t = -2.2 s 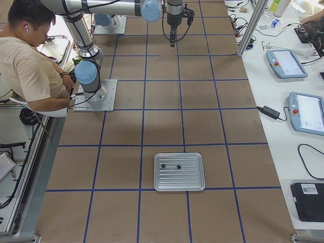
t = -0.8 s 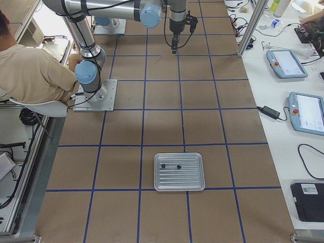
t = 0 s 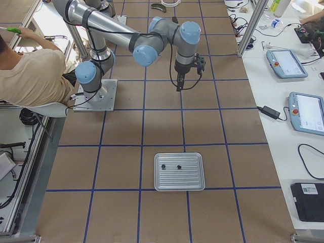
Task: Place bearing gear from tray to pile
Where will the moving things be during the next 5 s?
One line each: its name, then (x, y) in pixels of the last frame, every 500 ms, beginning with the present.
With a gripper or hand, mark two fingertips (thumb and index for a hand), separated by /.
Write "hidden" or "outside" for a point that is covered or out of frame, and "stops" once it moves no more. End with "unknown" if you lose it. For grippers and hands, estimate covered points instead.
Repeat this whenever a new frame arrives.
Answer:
hand on the left: (17, 31)/(17, 28) (13, 23)/(14, 19) (16, 24)/(18, 20) (25, 32)/(27, 28) (30, 37)/(32, 33) (32, 38)/(34, 34) (34, 39)/(36, 34) (35, 39)/(37, 34) (32, 37)/(33, 32) (20, 34)/(21, 29) (14, 32)/(14, 29)
robot's right gripper: (179, 76)/(178, 89) (180, 104)/(180, 119) (181, 129)/(179, 144) (183, 146)/(179, 162) (181, 153)/(178, 168) (183, 158)/(179, 172) (182, 160)/(178, 172) (181, 162)/(178, 172) (180, 165)/(179, 170) (179, 164)/(178, 167) (182, 142)/(182, 145)

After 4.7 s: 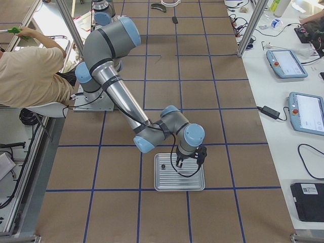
hand on the left: (17, 32)/(18, 28) (13, 32)/(12, 29) (9, 32)/(6, 29) (6, 32)/(1, 30) (5, 32)/(1, 30) outside outside outside outside outside outside
robot's left gripper: outside outside outside outside outside outside outside outside outside (176, 0)/(177, 7) (176, 21)/(176, 27)
robot's right gripper: (179, 160)/(178, 162) (185, 132)/(184, 134) (185, 93)/(185, 95) (179, 70)/(179, 72) (173, 55)/(173, 56) (169, 49)/(169, 51) (166, 49)/(166, 50) (166, 48)/(166, 51) (170, 44)/(170, 52) (177, 49)/(177, 59) (180, 68)/(182, 79)

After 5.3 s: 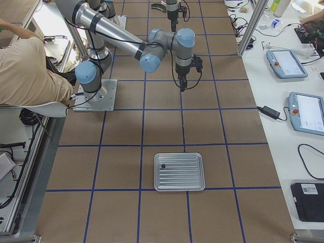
hand on the left: outside outside outside outside outside (32, 11)/(32, 7) (34, 10)/(36, 6) (37, 9)/(39, 5) (41, 10)/(43, 6) (37, 14)/(39, 9) (25, 18)/(26, 14)
robot's left gripper: (172, 32)/(172, 39) (169, 41)/(168, 48) (167, 46)/(166, 53) (167, 49)/(166, 54) (167, 51)/(167, 52) (177, 39)/(177, 40) (179, 20)/(179, 21) (171, 12)/(171, 13) (166, 13)/(166, 14) (166, 14)/(166, 16) (168, 10)/(167, 15)
robot's right gripper: (179, 85)/(181, 98) (172, 113)/(177, 127) (170, 139)/(175, 154) (168, 149)/(174, 164) (166, 157)/(170, 172) (165, 159)/(167, 172) (162, 162)/(164, 173) (160, 163)/(162, 173) (161, 164)/(162, 171) (162, 165)/(162, 169) (165, 158)/(165, 162)

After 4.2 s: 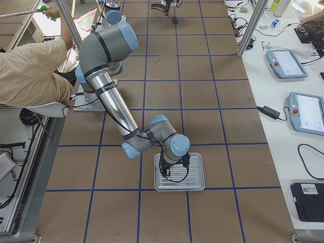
hand on the left: (43, 11)/(45, 6) (31, 16)/(33, 11) (19, 20)/(20, 16) (10, 24)/(10, 20) (7, 26)/(6, 23) (4, 28)/(2, 26) (12, 30)/(12, 28) (30, 33)/(33, 29) (45, 36)/(48, 29) (49, 43)/(49, 36) (49, 51)/(47, 44)
robot's left gripper: (166, 14)/(166, 15) (166, 13)/(166, 16) (170, 6)/(170, 11) outside/(178, 0) outside outside outside outside outside outside (170, 4)/(171, 11)
robot's right gripper: (162, 165)/(162, 170) (162, 164)/(163, 168) (170, 143)/(171, 147) (180, 96)/(180, 100) (180, 60)/(179, 64) (173, 49)/(173, 51) (167, 47)/(166, 49) (165, 45)/(164, 47) (164, 44)/(163, 47) (168, 38)/(166, 48) (173, 38)/(171, 49)

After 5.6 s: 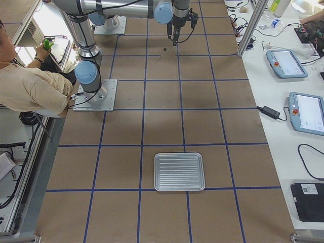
robot's left gripper: (168, 30)/(169, 37) (167, 39)/(167, 47) (166, 42)/(166, 49) (165, 43)/(165, 50) (165, 45)/(165, 51) (165, 47)/(165, 49) (168, 39)/(168, 41) (166, 22)/(167, 24) (165, 13)/(166, 15) stops
robot's right gripper: (176, 34)/(174, 45) (178, 38)/(177, 49) (174, 40)/(173, 51) (169, 38)/(168, 49) stops

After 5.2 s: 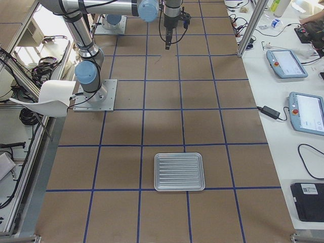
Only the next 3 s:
robot's left gripper: (166, 11)/(166, 15) (168, 7)/(168, 13) outside/(172, 1) outside stops

